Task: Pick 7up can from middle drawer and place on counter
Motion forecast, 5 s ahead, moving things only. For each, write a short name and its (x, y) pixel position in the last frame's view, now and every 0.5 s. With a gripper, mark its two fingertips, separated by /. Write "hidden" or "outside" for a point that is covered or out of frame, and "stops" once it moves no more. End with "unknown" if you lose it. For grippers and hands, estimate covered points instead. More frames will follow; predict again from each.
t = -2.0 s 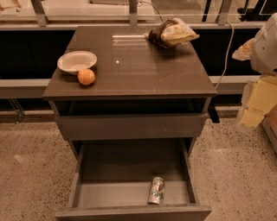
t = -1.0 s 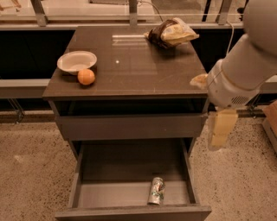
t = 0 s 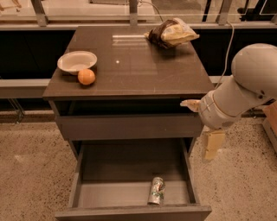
silver and green 7up can: (157, 191) (157, 191) (157, 191) (157, 191) (157, 191) (157, 191) (157, 191) (156, 191) (155, 191) (151, 187) (148, 180)
robot gripper with yellow fingers: (180, 104)/(207, 161) (173, 118)/(206, 167) (165, 131)/(206, 173) (157, 134)/(197, 171) (142, 148)/(184, 176) (137, 166)/(179, 184) (135, 180)/(177, 191) (140, 187)/(171, 194) (145, 194)/(164, 197) (142, 185)/(160, 190) (139, 175)/(157, 183)

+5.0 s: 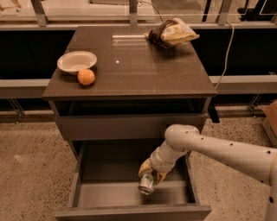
silver and green 7up can: (148, 180) (147, 169) (148, 158) (142, 136) (132, 106) (121, 77) (110, 54) (113, 54) (125, 53) (133, 51) (132, 51)
robot gripper with yellow fingers: (139, 175)/(157, 183) (138, 163)/(155, 172) (138, 153)/(155, 162) (131, 130)/(148, 141) (120, 98)/(138, 113) (109, 67)/(127, 86) (100, 43)/(116, 65) (103, 44)/(119, 66) (116, 42)/(130, 63) (125, 40)/(138, 62) (123, 40)/(137, 62)

